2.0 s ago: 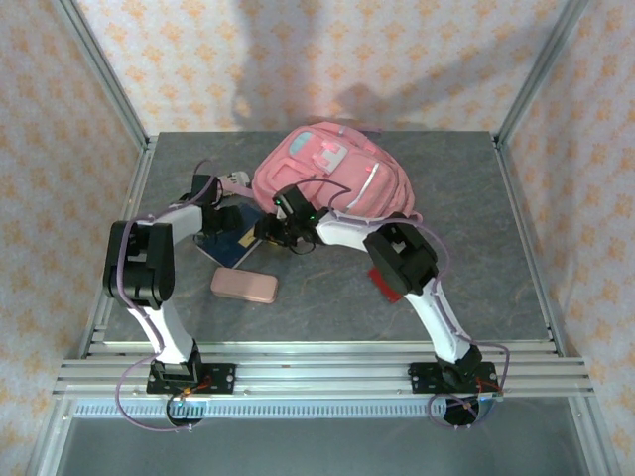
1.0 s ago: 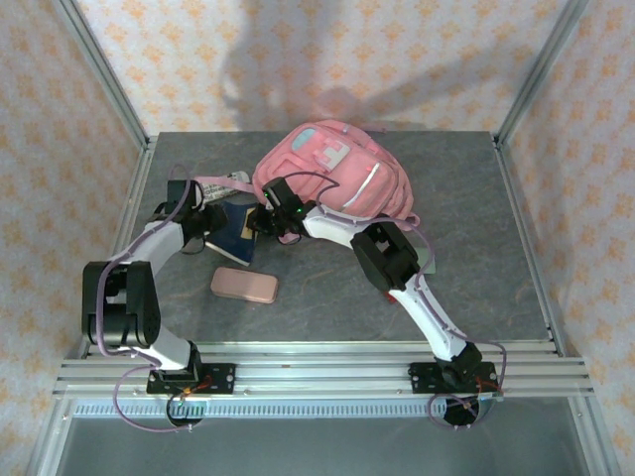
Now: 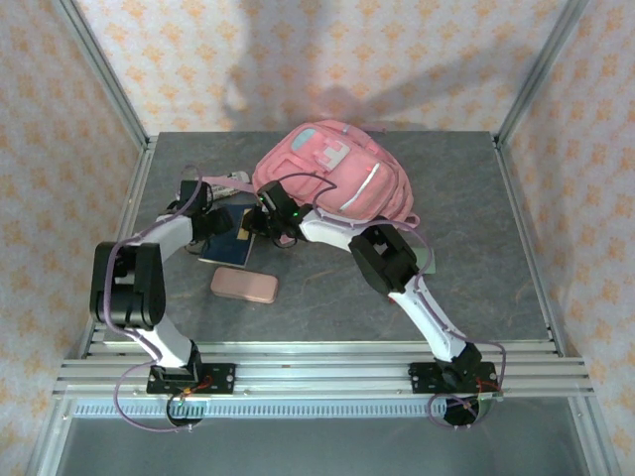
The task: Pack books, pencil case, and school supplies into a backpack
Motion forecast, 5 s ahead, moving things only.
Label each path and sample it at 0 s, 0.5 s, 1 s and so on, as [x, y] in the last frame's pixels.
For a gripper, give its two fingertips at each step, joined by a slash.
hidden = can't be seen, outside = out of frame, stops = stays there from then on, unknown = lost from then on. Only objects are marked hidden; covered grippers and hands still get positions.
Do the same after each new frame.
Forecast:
dark blue book: [229, 235] [232, 234] [238, 231] [237, 231] [236, 232] [238, 230] [246, 226] [250, 221] [249, 222] [242, 187] [259, 172]
robot's left gripper: [209, 228]/[231, 219] [218, 234]/[233, 227] [226, 220]/[235, 215] [227, 226]/[243, 218] [215, 236]/[236, 227] [226, 234]/[240, 227] [232, 230]/[240, 224] [245, 221]/[248, 218] [245, 224]/[246, 222] [232, 191]/[234, 190] [264, 177]/[265, 175]
robot's right gripper: [242, 230]/[247, 231] [245, 230]/[249, 230] [248, 226]/[252, 226] [247, 227]/[251, 227] [248, 227]/[252, 228] [252, 224]/[256, 224] [256, 220]/[260, 220] [257, 219]/[261, 219] [255, 223]/[264, 224] [280, 221]/[295, 223] [291, 215]/[298, 215]

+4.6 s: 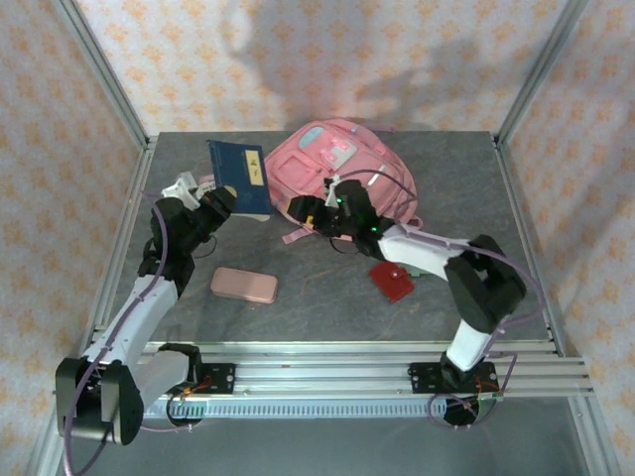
dark blue book: [240, 178] [264, 170] [288, 161] [312, 153] [413, 166] [444, 198] [444, 200] [440, 208] [405, 210] hidden hidden
robot's left gripper: [238, 190]/[239, 189] [270, 176]/[271, 175] [291, 177]/[292, 177] [293, 183]/[295, 179] [334, 181]/[355, 180] [365, 202]/[388, 213] [362, 202]/[376, 213] [371, 207]/[371, 207] [345, 155]/[345, 155] [344, 161]/[344, 161] [345, 162]/[345, 162]
robot's right gripper: [284, 215]/[300, 218] [289, 215]/[294, 213] [297, 194]/[299, 193] [314, 185]/[314, 185] [403, 194]/[404, 194] [431, 223]/[433, 224] [431, 225]/[433, 226] [430, 227]/[432, 228] [404, 231]/[405, 232] [354, 212]/[355, 213] [343, 196]/[350, 201]

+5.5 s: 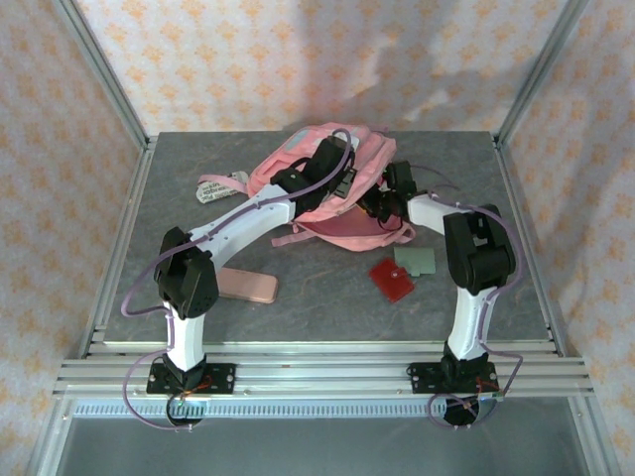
pink backpack: [331, 183] [331, 183] [331, 184] [331, 185] [331, 185] [332, 185] [333, 182] [332, 182] [327, 179] [323, 176] [321, 174]
robot's left gripper: [348, 168]/[348, 168] [348, 169]/[349, 169] [348, 170]/[348, 170] [361, 187]/[371, 189] [282, 202]/[303, 197] [286, 224]/[305, 216] [300, 219]/[300, 219] [299, 211]/[299, 211] [304, 217]/[304, 217] [307, 215]/[307, 215] [310, 211]/[310, 211]
robot's right gripper: [352, 203]/[355, 205] [339, 193]/[343, 195] [359, 213]/[368, 217] [383, 240]/[393, 244] [370, 246]/[381, 249] [368, 239]/[379, 243] [368, 237]/[380, 241] [363, 235]/[372, 238] [362, 201]/[372, 204] [336, 236]/[345, 234] [314, 243]/[323, 240]

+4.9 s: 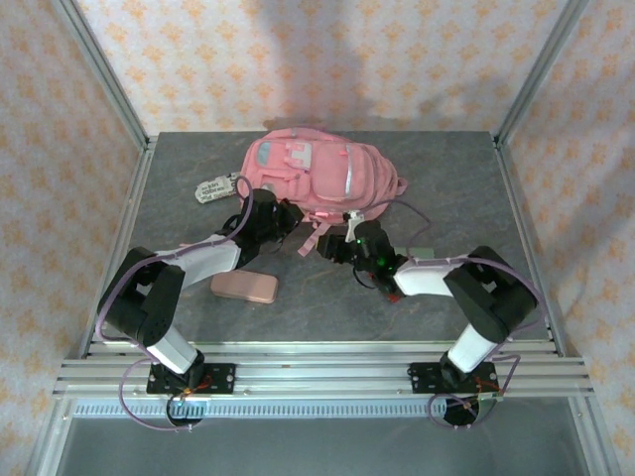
pink backpack: [320, 175] [321, 174] [321, 174] [320, 178] [322, 181] [322, 183] stops
robot's left gripper: [309, 212]/[309, 212] [312, 207]/[312, 207] [312, 206]/[312, 206] [307, 212]/[307, 212] [304, 217]/[304, 217] [290, 197]/[290, 197] [293, 235]/[308, 230] [307, 241]/[318, 235] [318, 237]/[318, 237] stops
robot's right gripper: [315, 244]/[324, 241] [306, 226]/[317, 222] [312, 221]/[312, 221] [334, 236]/[334, 236] [353, 241]/[353, 241] [327, 252]/[327, 252] [317, 261]/[317, 261] [317, 261]/[317, 261] [316, 262]/[316, 262] [314, 261]/[318, 260] [329, 260]/[329, 260]

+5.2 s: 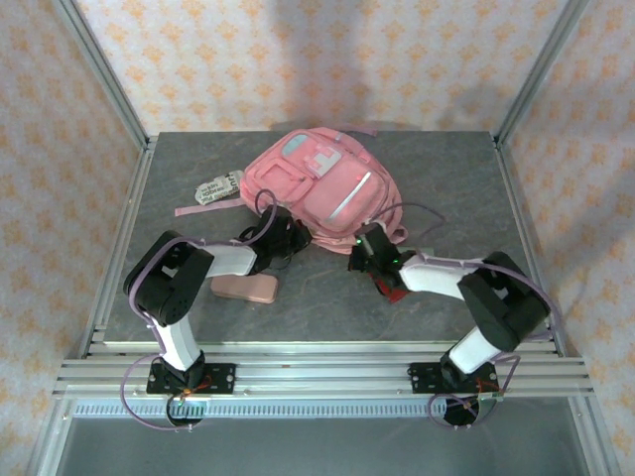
pink backpack: [322, 188] [332, 182] [336, 184] [338, 185] [338, 186] [337, 187] [353, 184] stops
robot's left gripper: [316, 234]/[316, 234] [309, 209]/[309, 209] [286, 204]/[298, 197] [310, 237]/[323, 231] [318, 235]/[318, 235] [308, 222]/[308, 222] [293, 189]/[304, 185] [292, 230]/[307, 224] [309, 226]/[309, 225] [297, 220]/[297, 220] [292, 214]/[292, 214]
robot's right gripper: [354, 257]/[354, 257] [345, 257]/[345, 257] [312, 259]/[312, 259] [309, 259]/[309, 259] [320, 258]/[320, 258] [362, 249]/[362, 249] [323, 254]/[323, 254] [312, 252]/[312, 252] [313, 251]/[313, 251] [355, 253]/[355, 253] [347, 256]/[355, 255]

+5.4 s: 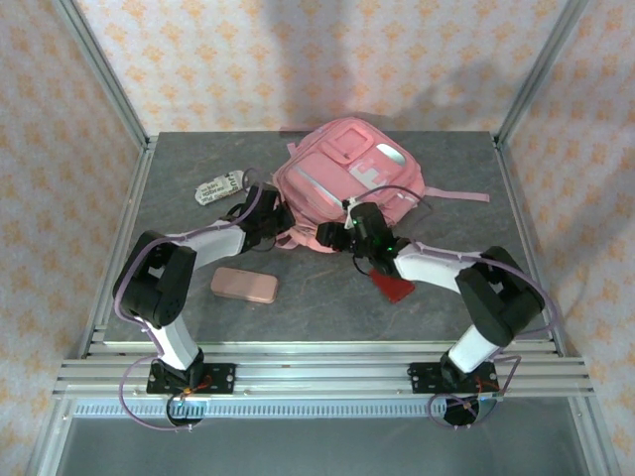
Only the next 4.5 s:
pink backpack: [348, 183] [349, 183] [349, 183] [349, 186] [344, 185] [339, 186] [336, 187] [337, 186] [340, 185] [352, 185]
robot's left gripper: [298, 216]/[298, 216] [301, 219]/[301, 219] [302, 220]/[302, 220] [302, 220]/[302, 220] [297, 217]/[297, 217] [280, 213]/[296, 205] [303, 235]/[316, 228] [309, 229]/[309, 229] [309, 227]/[309, 227] [306, 208]/[306, 208]
robot's right gripper: [314, 236]/[326, 234] [310, 238]/[320, 238] [311, 235]/[311, 235] [340, 249]/[340, 249] [354, 245]/[354, 245] [318, 249]/[318, 249] [316, 248]/[316, 248] [336, 245]/[336, 245] [362, 242]/[362, 242] [348, 249]/[348, 249]

